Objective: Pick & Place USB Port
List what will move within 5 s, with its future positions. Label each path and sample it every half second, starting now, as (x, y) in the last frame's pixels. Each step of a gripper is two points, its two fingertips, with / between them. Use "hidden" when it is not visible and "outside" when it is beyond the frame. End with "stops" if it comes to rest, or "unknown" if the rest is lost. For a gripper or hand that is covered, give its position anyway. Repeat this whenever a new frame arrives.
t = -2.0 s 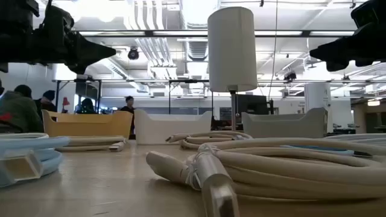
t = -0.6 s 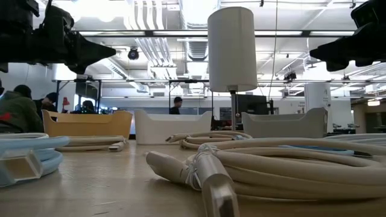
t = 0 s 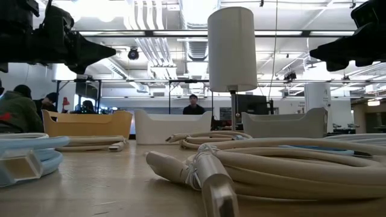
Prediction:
beige coiled USB cable: (89, 143) (89, 143) (89, 143) (89, 143) (89, 143) (89, 143) (89, 143) (89, 143) (89, 143) (93, 139) (113, 116)
robot's left gripper: (115, 54)/(115, 54) (115, 54)/(115, 54) (115, 54)/(115, 54) (115, 53)/(115, 53) (115, 53)/(115, 53) (119, 33)/(119, 32) (128, 35)/(125, 28) (120, 83)/(116, 76) (105, 115)/(103, 113) (93, 150)/(89, 152) (95, 149)/(94, 150)
robot's right gripper: (317, 52)/(311, 55) (317, 52)/(311, 55) (317, 52)/(311, 55) (317, 52)/(311, 55) (316, 16)/(310, 22) (318, 3)/(312, 9) outside/(298, 11) (266, 40)/(262, 48) (247, 62)/(246, 68) (247, 79)/(247, 83) (247, 79)/(247, 83)

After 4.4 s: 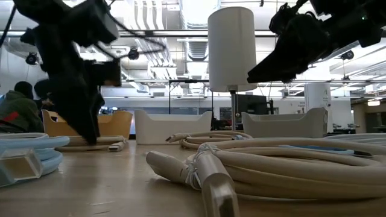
beige coiled USB cable: (89, 143) (109, 121) (130, 98) (151, 73) (159, 63) (155, 66) (154, 65) (170, 65) (209, 68) (240, 77) (258, 93)
robot's left gripper: (95, 144)/(92, 145) (93, 153)/(91, 154) (123, 110)/(122, 109) (154, 77)/(154, 78) (162, 67)/(162, 68) (158, 74)/(157, 75) (159, 73)/(159, 74) (159, 74)/(158, 76) (158, 72)/(160, 76) (158, 75)/(161, 78) (158, 77)/(161, 80)
robot's right gripper: (247, 77)/(247, 82) (247, 79)/(247, 83) (247, 79)/(247, 83) (234, 55)/(237, 68) (196, 43)/(201, 57) (179, 50)/(185, 63) (170, 48)/(175, 59) (172, 55)/(173, 57) (197, 66)/(199, 68) (267, 58)/(268, 59) (289, 90)/(290, 90)

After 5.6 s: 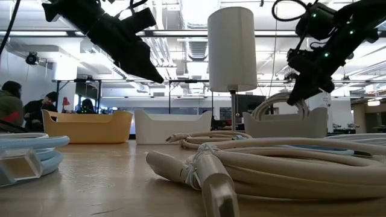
beige coiled USB cable: (212, 140) (212, 140) (212, 140) (212, 140) (212, 140) (213, 140) (215, 139) (232, 88) (260, 95) (288, 102) (293, 109)
robot's right gripper: (289, 105)/(290, 106) (289, 107)/(293, 107) (272, 81)/(276, 83) (239, 80)/(240, 85) (227, 127)/(230, 126) (224, 148)/(228, 144) (224, 142)/(224, 142) (241, 85)/(241, 85) (278, 66)/(278, 66) (305, 94)/(305, 93) (307, 101)/(308, 100)

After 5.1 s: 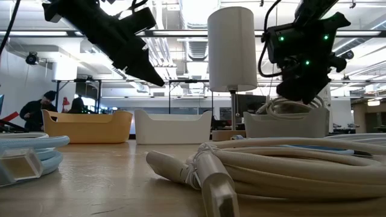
beige coiled USB cable: (293, 110) (289, 110) (292, 119) stops
beige coiled USB cable: (283, 172) (283, 172) (283, 172) (283, 172) (283, 172) (283, 172) (283, 172) (269, 162) (268, 69) (276, 85) (284, 101)
robot's left gripper: (160, 82)/(162, 84) (160, 82)/(162, 84) (160, 82)/(162, 84) (160, 82)/(162, 84) (160, 82)/(162, 84) (149, 98)/(151, 100) (148, 101)/(149, 103) (147, 101)/(149, 104) (154, 94)/(156, 97) (158, 90)/(160, 92) (159, 90)/(161, 91)
robot's right gripper: (305, 102)/(307, 102) (302, 104)/(304, 102) (295, 103)/(302, 98) (273, 89)/(279, 88) (250, 68)/(250, 75) (270, 135)/(263, 137) (258, 180)/(252, 175) (256, 154)/(255, 153) (260, 84)/(259, 84) (278, 78)/(279, 77) (302, 94)/(303, 94)

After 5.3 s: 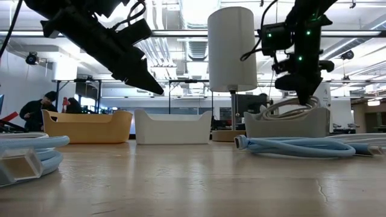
white coiled USB cable: (15, 145) (15, 145) (15, 145) (15, 145) (31, 141) (48, 137) (106, 97) (168, 70) (175, 95) (174, 112) (175, 124)
robot's left gripper: (159, 90)/(161, 92) (159, 91)/(161, 92) (161, 87)/(162, 87) (110, 90)/(103, 88) (37, 133)/(20, 133) (45, 151)/(34, 153) (130, 82)/(130, 82) (168, 45)/(169, 45) (166, 83)/(167, 84) (166, 102)/(167, 103) (171, 102)/(175, 106)
robot's right gripper: (304, 104)/(305, 103) (297, 100)/(300, 97) (284, 81)/(287, 80) (265, 74)/(268, 75) (259, 74)/(262, 75) (258, 76)/(261, 77) (257, 76)/(259, 76) (258, 76)/(260, 77) (259, 78)/(260, 78) stops

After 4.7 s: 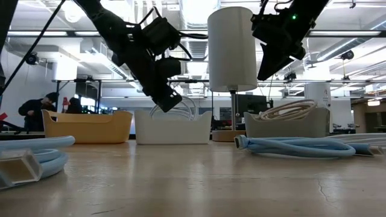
white coiled USB cable: (174, 115) (175, 124) stops
white coiled USB cable: (358, 142) (358, 142) (358, 142) (358, 142) (358, 142) (330, 125) (296, 103) (261, 81) (250, 72) (249, 70) (244, 67)
robot's left gripper: (165, 102)/(168, 104) (172, 99)/(178, 104) (188, 97)/(193, 98) (195, 92)/(199, 92) (195, 93)/(199, 92) (194, 94)/(198, 93) (198, 92)/(202, 89) (204, 87)/(208, 77) (212, 75)/(216, 63) (222, 55)/(223, 40) (223, 53)/(226, 38)
robot's right gripper: (259, 79)/(261, 80) (264, 85)/(266, 85) (306, 100)/(312, 101) (339, 132)/(350, 131) (339, 153)/(348, 150) (336, 135)/(337, 135) (281, 73)/(281, 73) (243, 64)/(243, 64) (239, 56)/(239, 56) (233, 50)/(233, 50) (227, 44)/(227, 44)

